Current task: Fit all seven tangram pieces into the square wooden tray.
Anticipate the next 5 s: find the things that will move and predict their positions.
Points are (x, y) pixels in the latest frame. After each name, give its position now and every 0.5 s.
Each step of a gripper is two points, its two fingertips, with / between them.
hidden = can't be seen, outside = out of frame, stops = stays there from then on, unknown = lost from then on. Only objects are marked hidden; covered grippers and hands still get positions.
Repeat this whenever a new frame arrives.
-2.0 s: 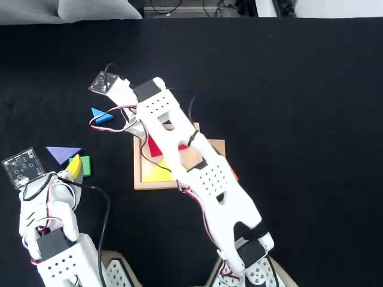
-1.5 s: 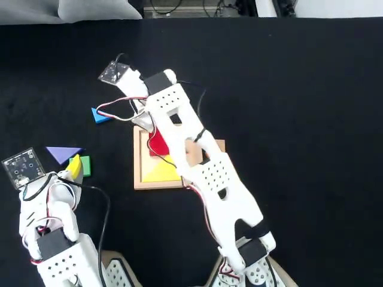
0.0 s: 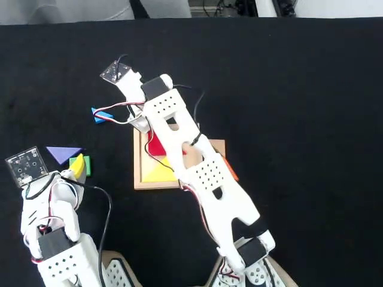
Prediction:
large red triangle: (161, 143) (165, 144) (169, 145) (169, 145) (169, 146) (167, 145) hidden hidden hidden (160, 146) (178, 172)
large yellow triangle: (169, 172) (170, 173) (170, 174) (171, 174) (171, 174) (171, 174) (171, 174) (171, 175) (172, 177) stops
right gripper: (152, 129)/(158, 125) (153, 127)/(159, 123) (155, 125)/(161, 122) (162, 131)/(169, 127) (163, 146)/(172, 137) (162, 157)/(169, 142) (163, 159)/(168, 142) (164, 158)/(168, 142) (165, 157)/(168, 141) (167, 157)/(168, 141) (174, 163)/(170, 148)

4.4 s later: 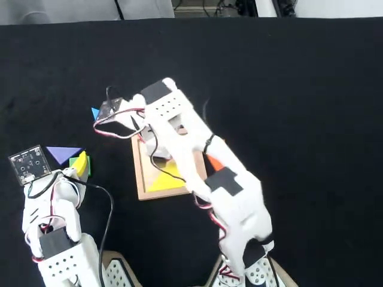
large red triangle: (160, 145) (169, 161) (206, 203) (206, 203) (206, 203) hidden hidden hidden hidden hidden hidden
right gripper: (166, 155)/(168, 141) (173, 162)/(170, 146) (183, 170)/(178, 156) (209, 190)/(208, 174) (210, 208)/(212, 190) (210, 212)/(212, 193) (208, 215)/(210, 194) (204, 213)/(208, 191) (202, 210)/(205, 190) (200, 207)/(203, 188) (194, 193)/(194, 173)

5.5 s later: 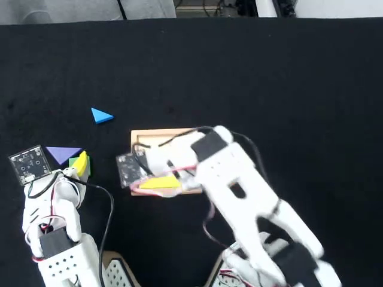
large red triangle: hidden (161, 160) (155, 161) (156, 160) (157, 158) (156, 158) (149, 157) (141, 155) (141, 155) (142, 158) (144, 163)
large yellow triangle: (168, 178) (168, 178) (168, 178) (168, 178) (168, 178) (168, 178) (168, 178) (168, 178) (168, 178) (170, 178) (175, 180)
left gripper: (85, 151)/(88, 157) (85, 151)/(88, 157) (85, 151)/(88, 157) (85, 151)/(88, 157) (86, 151)/(89, 157) (88, 151)/(90, 157) (89, 152)/(91, 158) (77, 153)/(80, 159) (53, 159)/(58, 165) (45, 167)/(50, 173) (46, 168)/(51, 173)
right gripper: (187, 178)/(185, 159) (169, 172)/(166, 152) (162, 171)/(159, 152) (161, 172)/(157, 150) (171, 163)/(168, 144) (179, 147)/(179, 137) (166, 147)/(166, 138) (152, 141)/(155, 133) (134, 139)/(140, 133) (127, 156)/(132, 150) (134, 163)/(138, 156)

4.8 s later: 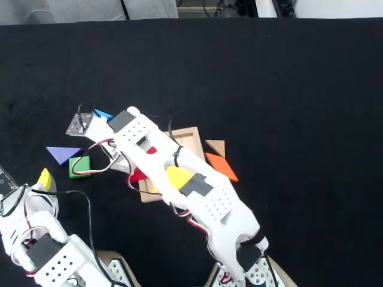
large red triangle: (142, 163) (147, 165) (147, 167) (150, 169) (151, 166) (152, 161) (152, 157) (155, 158) (155, 162) (153, 168) (150, 170)
right gripper: (131, 165)/(136, 158) (137, 164)/(141, 157) (142, 173)/(146, 166) (155, 178)/(159, 171) (156, 179)/(160, 173) (154, 180)/(159, 174) (154, 176)/(159, 170) (163, 155)/(169, 149) (171, 147)/(177, 142) (177, 149)/(183, 144) (181, 166)/(187, 160)

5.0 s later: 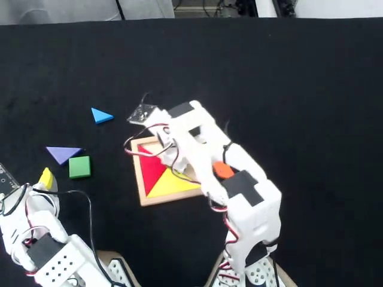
square wooden tray: (169, 167) (166, 170) (166, 170) (166, 170) (166, 170) (165, 170) (163, 162) (162, 156) (161, 154) stops
large red triangle: (150, 170) (147, 172) (147, 172) (147, 172) (147, 172) (146, 172) (144, 162) (143, 155) (142, 153) stops
large yellow triangle: (172, 183) (169, 185) (169, 185) (169, 185) (169, 185) (169, 185) (164, 177) (161, 171) (160, 169) stops
left gripper: (47, 167)/(51, 173) (47, 167)/(51, 173) (47, 167)/(51, 173) (47, 167)/(52, 172) (50, 165)/(55, 171) (51, 165)/(56, 171) (51, 165)/(56, 171) (53, 164)/(58, 170) (56, 164)/(60, 170) (58, 163)/(63, 169) (94, 170)/(95, 176)
right gripper: (181, 166)/(187, 160) (168, 162)/(174, 157) (161, 163)/(167, 157) (159, 148)/(164, 142) (169, 145)/(170, 137) (172, 144)/(172, 137) (171, 133)/(172, 126) (175, 129)/(177, 122) (182, 130)/(185, 123) (189, 132)/(193, 124) (218, 148)/(230, 144)

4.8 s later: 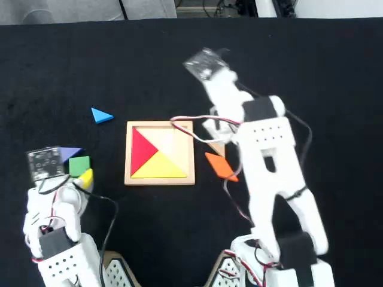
orange parallelogram: (221, 167) (221, 167) (221, 167) (221, 167) (221, 167) (219, 164) (180, 139) (180, 145) (181, 149) (180, 152) (179, 154)
left gripper: (92, 169)/(93, 175) (98, 172)/(99, 179) (98, 173)/(99, 179) stops
right gripper: (218, 138)/(227, 135) (219, 163)/(234, 159) (212, 170)/(230, 163) (214, 171)/(230, 163) (215, 171)/(229, 164) (212, 167)/(227, 160) (175, 145)/(188, 136) (172, 146)/(188, 143) (172, 148)/(188, 146) (169, 150)/(188, 147) (167, 149)/(187, 145)

